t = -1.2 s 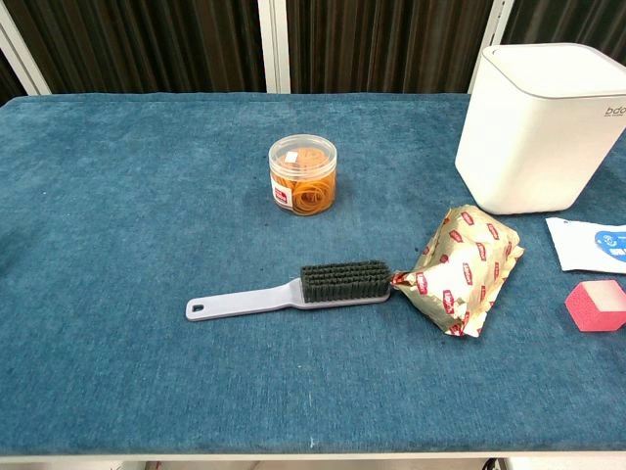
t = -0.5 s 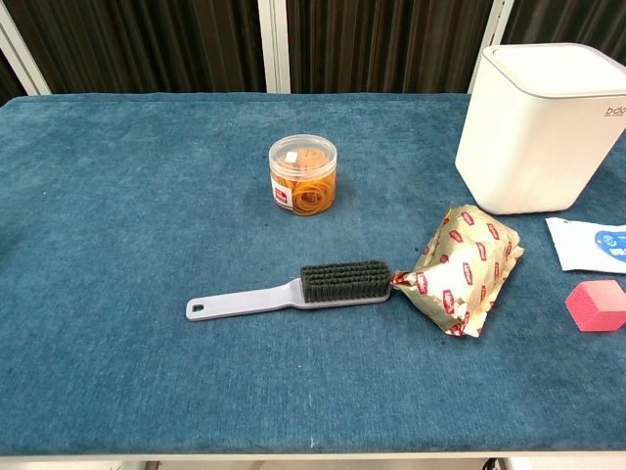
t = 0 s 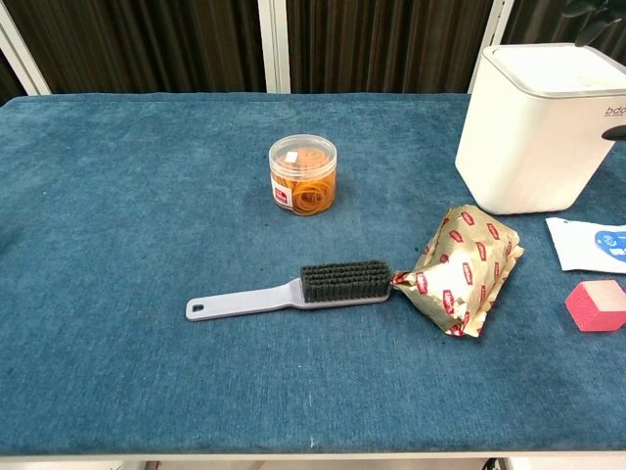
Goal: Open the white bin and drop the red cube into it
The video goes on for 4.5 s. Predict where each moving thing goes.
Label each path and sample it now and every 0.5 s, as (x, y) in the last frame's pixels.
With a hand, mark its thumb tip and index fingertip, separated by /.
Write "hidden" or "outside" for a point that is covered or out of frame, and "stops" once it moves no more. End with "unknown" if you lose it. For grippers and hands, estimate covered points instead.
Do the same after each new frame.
white bin lid: (558, 69) (559, 70) (558, 53) (550, 27) stops
red foam cube: (598, 305) (598, 305) (598, 305) (598, 305) (598, 305) (602, 308) (609, 239) hidden (594, 38) hidden
right black robot hand: (604, 135)/(578, 44) (594, 165)/(561, 77) (599, 172)/(564, 80) outside (624, 318)/(592, 252) (621, 334)/(590, 284) (624, 264)/(602, 221) outside (597, 63)/(608, 12) outside

